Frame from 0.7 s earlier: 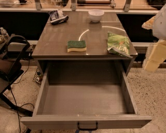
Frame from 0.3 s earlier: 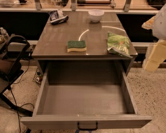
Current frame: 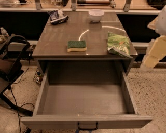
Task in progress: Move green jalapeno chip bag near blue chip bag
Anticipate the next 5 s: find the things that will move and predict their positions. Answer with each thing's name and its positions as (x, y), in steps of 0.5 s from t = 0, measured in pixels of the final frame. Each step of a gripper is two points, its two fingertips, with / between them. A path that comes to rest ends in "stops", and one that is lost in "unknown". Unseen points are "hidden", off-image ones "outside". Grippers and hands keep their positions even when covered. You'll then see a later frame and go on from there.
green jalapeno chip bag: (119, 45) (119, 45) (119, 45) (119, 45) (119, 45) (118, 44) (117, 44) (115, 43) (115, 42) (113, 39) (104, 21)
robot gripper: (143, 69)/(148, 26) (134, 49)/(141, 34) (127, 35)/(133, 31) (124, 36)/(130, 33) (116, 42)/(122, 38) (108, 49)/(115, 43) (108, 48)/(113, 44) (108, 47)/(111, 44) (108, 47)/(110, 44) (107, 43)/(109, 41) (99, 26)/(101, 24)

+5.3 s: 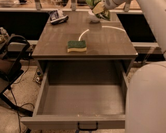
green jalapeno chip bag: (98, 8) (95, 10) (88, 15) (86, 13) (84, 11) (76, 11) (69, 11) (69, 13) (71, 14) stops
robot gripper: (93, 12)/(95, 10) (90, 14)/(92, 12) (84, 18)/(86, 16) (81, 15)/(84, 14) (79, 13)/(81, 11) (70, 13)/(73, 11) (64, 13)/(67, 12) (65, 15)/(68, 13) (66, 16)/(72, 12) stops

